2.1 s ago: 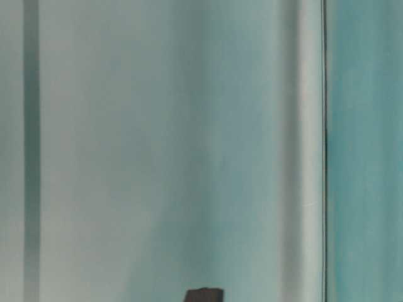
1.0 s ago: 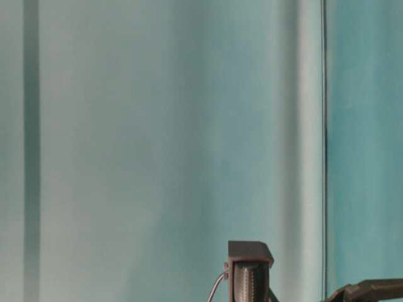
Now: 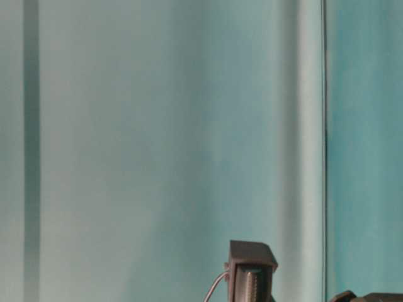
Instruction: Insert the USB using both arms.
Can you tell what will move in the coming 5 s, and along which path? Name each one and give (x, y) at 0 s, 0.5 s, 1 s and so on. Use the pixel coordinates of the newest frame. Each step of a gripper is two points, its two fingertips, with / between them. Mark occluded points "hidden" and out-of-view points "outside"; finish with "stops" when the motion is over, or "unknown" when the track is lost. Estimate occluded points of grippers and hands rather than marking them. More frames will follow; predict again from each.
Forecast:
black USB female socket: hidden hidden (328, 260) (244, 264) (203, 247) (209, 210) (237, 176) (249, 140) (264, 116) (278, 98) (287, 89)
USB male plug with metal tip: hidden hidden hidden hidden hidden hidden (263, 2) (271, 5) (268, 20) (268, 35) (280, 45)
left gripper: outside outside (341, 267)/(347, 272) (232, 270)/(262, 271) (184, 251)/(224, 248) (188, 215)/(231, 210) (215, 181)/(261, 177) (228, 145)/(273, 140) (243, 121)/(286, 117) (258, 102)/(299, 99) (267, 93)/(308, 89)
right gripper: outside outside outside outside outside outside outside outside outside (257, 36)/(281, 24) (269, 47)/(294, 34)

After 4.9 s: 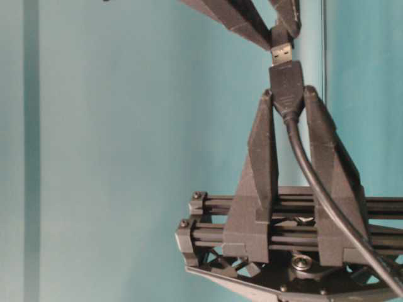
black USB female socket: (287, 89) (285, 88) (284, 87) (283, 83) (286, 78) (300, 71) (298, 67) (292, 54) (292, 50) (284, 48) (277, 55)
USB male plug with metal tip: (281, 45) (278, 47) (278, 46) (282, 45) (285, 43) (293, 36) (290, 30) (288, 22) (287, 18) (281, 16) (277, 22)
left gripper: (268, 93)/(309, 89) (266, 92)/(305, 88) (265, 91)/(304, 87) (265, 86)/(304, 83) (267, 80)/(306, 77) (283, 73)/(321, 71) (282, 67)/(316, 68) (276, 53)/(310, 54) (276, 48)/(309, 49) (269, 43)/(301, 42) (262, 48)/(294, 46)
right gripper: (269, 47)/(295, 34) (266, 49)/(292, 36) (266, 49)/(292, 36) (271, 48)/(297, 36) (275, 48)/(301, 37) (281, 43)/(306, 31) (278, 37)/(302, 27) (277, 34)/(301, 25) (277, 32)/(301, 23) (271, 32)/(295, 23) (250, 28)/(274, 21)

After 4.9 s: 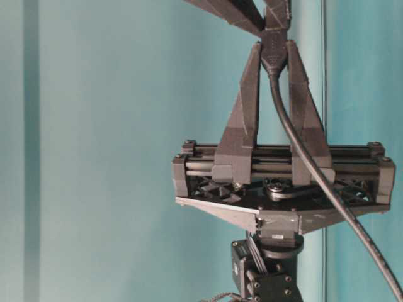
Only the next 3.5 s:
black USB female socket: (274, 52) (290, 65) (360, 77) hidden hidden hidden hidden hidden
USB male plug with metal tip: (273, 19) (289, 35) (357, 49) hidden hidden hidden hidden hidden
left gripper: (258, 44)/(290, 43) (276, 60)/(306, 59) (356, 70)/(380, 81) outside outside outside (249, 144)/(262, 156) (125, 199)/(132, 201)
right gripper: (262, 35)/(285, 26) (209, 4)/(236, 0) outside outside outside outside outside outside

